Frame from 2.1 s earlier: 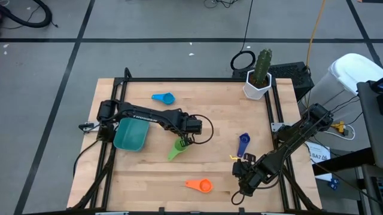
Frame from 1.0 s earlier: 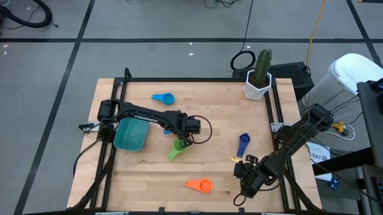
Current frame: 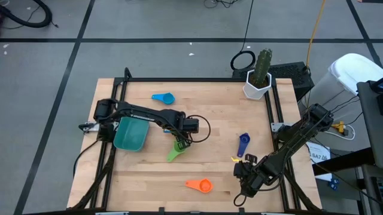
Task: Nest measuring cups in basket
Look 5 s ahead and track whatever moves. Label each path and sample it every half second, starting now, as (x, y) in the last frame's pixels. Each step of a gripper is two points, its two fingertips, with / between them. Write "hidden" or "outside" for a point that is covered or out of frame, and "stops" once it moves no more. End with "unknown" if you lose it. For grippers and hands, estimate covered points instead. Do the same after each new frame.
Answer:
green measuring cup: (177, 150) (177, 150) (177, 150) (177, 150) (177, 150) (177, 150) (178, 144) (179, 134) hidden hidden hidden
robot's left gripper: (182, 131)/(184, 136) (182, 131)/(183, 134) (182, 138)/(183, 139) (181, 149)/(181, 150) (181, 150)/(185, 157) (179, 150)/(183, 158) (177, 155)/(178, 155) (179, 139)/(179, 140) (174, 131)/(174, 132) (177, 131)/(176, 132) (178, 130)/(176, 132)

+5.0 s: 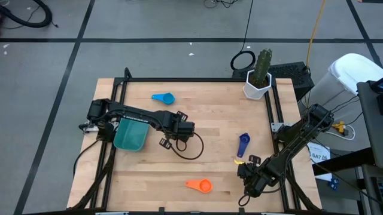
robot's left gripper: (178, 130)/(176, 132) (179, 128)/(176, 132) (173, 107)/(172, 113) (170, 97)/(169, 102) (164, 100)/(164, 105) (165, 104)/(165, 108) (166, 108)/(166, 108) (177, 116)/(177, 117) (180, 134)/(180, 134) (181, 132)/(181, 136) (189, 143)/(188, 150)

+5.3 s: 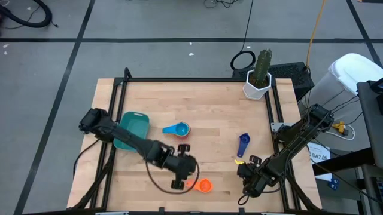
orange measuring cup: (200, 185) (200, 185) (200, 185) (199, 184) (197, 180) (194, 176) (189, 161) (184, 143) (180, 130) hidden hidden
robot's left gripper: (193, 167)/(192, 174) (197, 183)/(196, 190) (199, 191)/(198, 198) (204, 185)/(203, 192) (205, 182)/(203, 189) (202, 179)/(201, 184) (191, 169)/(190, 170) (187, 144)/(187, 144) (184, 133)/(184, 133) (182, 130)/(182, 133) (182, 131)/(181, 137)
robot's right gripper: (243, 182)/(244, 175) (243, 184)/(244, 177) (236, 184)/(238, 177) (239, 167)/(242, 161) (248, 146)/(251, 139) (245, 145)/(246, 138) (244, 144)/(246, 137) (242, 144)/(244, 138) (245, 150)/(247, 144) (244, 153)/(246, 146) (246, 145)/(249, 139)

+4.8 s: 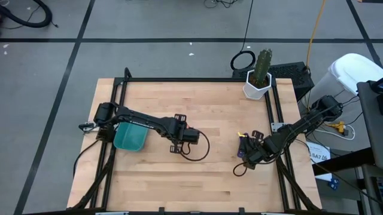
dark blue measuring cup: (244, 145) (244, 145) (244, 145) (244, 145) (244, 145) (243, 146) (236, 148) hidden (232, 148) (224, 142) (225, 135)
robot's left gripper: (182, 130)/(181, 136) (185, 137)/(184, 143) (189, 150)/(189, 156) (189, 159)/(188, 166) (186, 164)/(186, 171) (184, 167)/(184, 174) (185, 165)/(185, 172) (184, 166)/(184, 173) stops
robot's right gripper: (244, 152)/(246, 146) (246, 142)/(249, 136) (246, 139)/(250, 134) (245, 144)/(245, 138) (250, 146)/(249, 139) (246, 146)/(246, 139) (234, 148)/(235, 142) (229, 145)/(231, 141) (231, 146)/(232, 144) (223, 136)/(223, 136) (216, 138)/(216, 138)

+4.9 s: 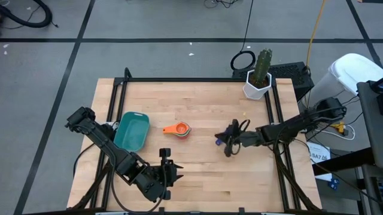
dark blue measuring cup: (225, 136) (226, 135) (226, 134) (223, 131) (209, 126) (181, 130) (174, 127) (176, 129) (183, 133) stops
robot's left gripper: (184, 168)/(184, 175) (184, 167)/(184, 174) (182, 168)/(182, 175) (181, 169)/(181, 176) (178, 165)/(178, 172) (163, 161)/(165, 168) (156, 162)/(157, 169) (157, 160)/(158, 168) (156, 162)/(157, 169) stops
robot's right gripper: (215, 135)/(215, 135) (229, 140)/(228, 136) (233, 138)/(232, 129) (232, 134)/(232, 133) (211, 129)/(211, 129) (185, 135)/(185, 135) (182, 131)/(182, 131) (178, 134)/(178, 131) (178, 132)/(179, 125) (185, 132)/(186, 126) (196, 145)/(196, 139)

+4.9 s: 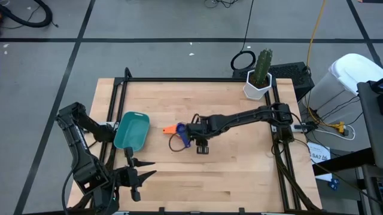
dark blue measuring cup: (183, 135) (183, 134) (177, 127) stops
robot's left gripper: (156, 164)/(157, 171) (156, 164)/(157, 171) (155, 165)/(156, 172) (155, 165)/(156, 172) (162, 145)/(163, 151) (170, 135)/(170, 140) (174, 122)/(173, 135) (173, 117)/(171, 131) (174, 121)/(172, 135) (173, 119)/(170, 133) (176, 114)/(172, 128)
robot's right gripper: (197, 141)/(197, 135) (199, 145)/(199, 139) (184, 150)/(184, 144) (192, 139)/(193, 133) (208, 139)/(209, 133) (229, 145)/(231, 140) (235, 152)/(237, 147) (232, 157)/(234, 152) stops

